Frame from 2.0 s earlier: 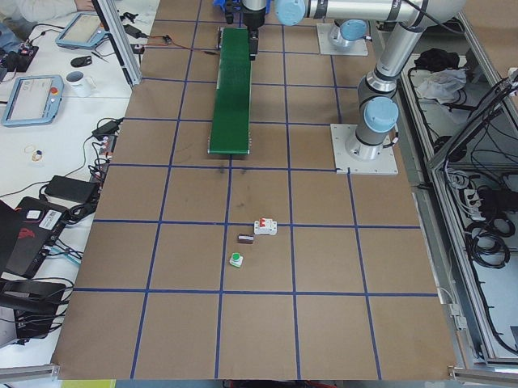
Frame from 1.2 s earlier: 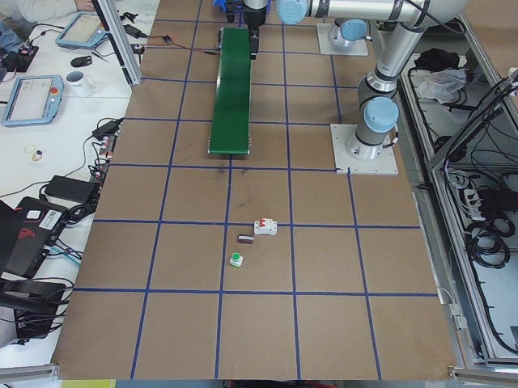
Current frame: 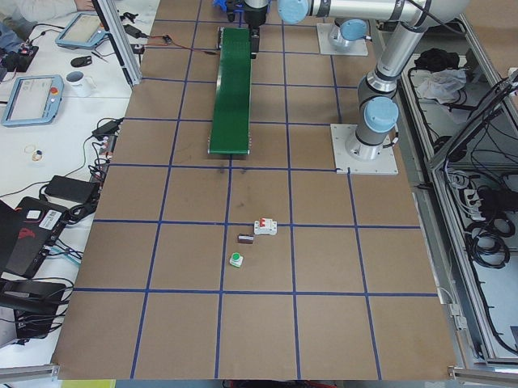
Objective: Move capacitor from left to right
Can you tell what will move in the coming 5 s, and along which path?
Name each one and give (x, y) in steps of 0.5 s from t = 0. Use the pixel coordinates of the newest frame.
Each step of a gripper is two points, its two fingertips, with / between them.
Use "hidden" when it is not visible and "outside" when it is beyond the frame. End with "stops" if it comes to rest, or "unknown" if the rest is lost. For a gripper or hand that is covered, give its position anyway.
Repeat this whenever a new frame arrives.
robot's left gripper: (253, 58)/(252, 42) (253, 59)/(252, 42) (250, 59)/(249, 43) (240, 83)/(234, 66) (251, 133)/(239, 117) (247, 186)/(236, 164) (243, 230)/(240, 205) (245, 237)/(246, 212) (248, 240)/(248, 217) (246, 241)/(246, 217) (242, 241)/(243, 217)
robot's right gripper: outside outside outside outside outside outside outside (251, 1)/outside (242, 13)/(243, 5) (235, 21)/(236, 13) (235, 30)/(236, 23)

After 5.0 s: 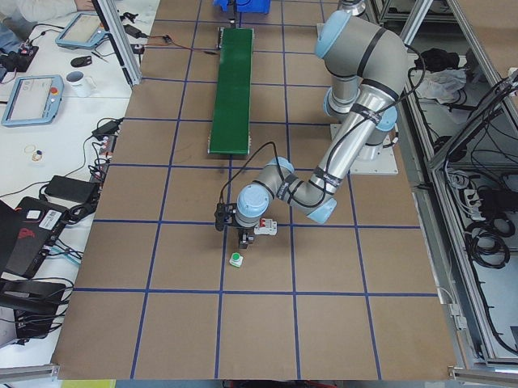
dark brown cylindrical capacitor: (245, 239) (245, 239) (245, 239) (245, 239) (249, 241) (252, 243) (249, 219) (240, 172) (231, 125) (229, 115) (228, 114)
robot's left gripper: (242, 241)/(243, 217) (240, 243)/(241, 219) (241, 243)/(241, 220) (243, 247)/(244, 224) (245, 246)/(246, 229) (249, 243)/(249, 235) (258, 247)/(257, 237) (233, 192)/(233, 183) (230, 128)/(229, 121) (235, 108)/(235, 102) (235, 113)/(236, 107)

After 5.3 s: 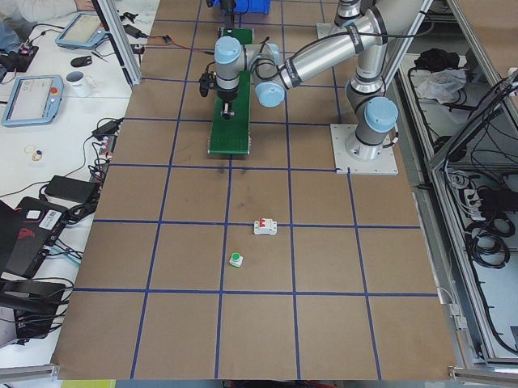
dark brown cylindrical capacitor: (227, 114) (227, 116) (226, 118) (227, 119) (228, 120) (229, 112) (229, 105) (229, 97) (230, 90) (231, 83) (231, 76)
robot's left gripper: (228, 118)/(229, 111) (225, 120)/(226, 114) (226, 120)/(227, 114) (227, 122)/(228, 116) (228, 123)/(228, 110) (231, 109)/(228, 91) (237, 80)/(234, 62) (254, 62)/(250, 45) (253, 58)/(249, 42) (245, 54)/(242, 38) (244, 48)/(242, 30)

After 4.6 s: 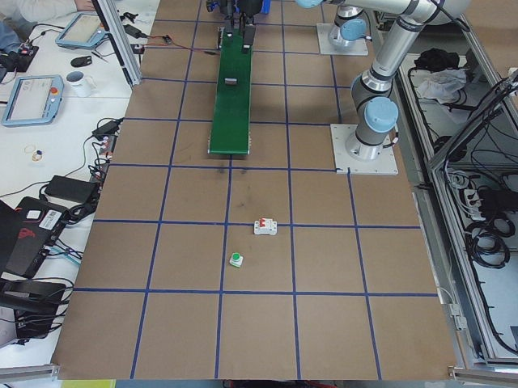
dark brown cylindrical capacitor: (231, 82) (231, 75) (232, 69) (232, 62) (233, 56) (233, 50) (234, 44) (234, 36) (235, 19) hidden hidden
robot's right gripper: (232, 42)/(233, 36) (232, 42)/(234, 36) (232, 43)/(234, 36) (232, 43)/(234, 37) (233, 44)/(235, 38) (234, 45)/(236, 39) (234, 45)/(236, 39) (235, 41)/(235, 38) (236, 25)/(235, 22) outside outside

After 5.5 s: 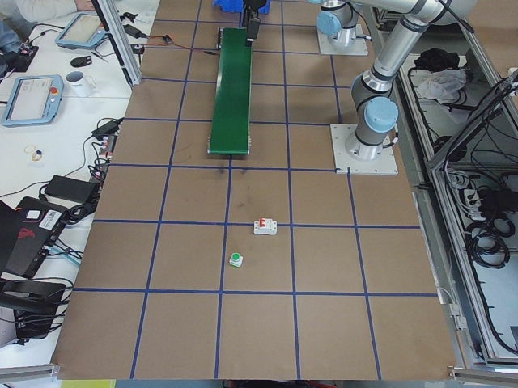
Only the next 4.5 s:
robot's right gripper: outside outside outside outside outside outside outside outside outside (253, 6)/outside

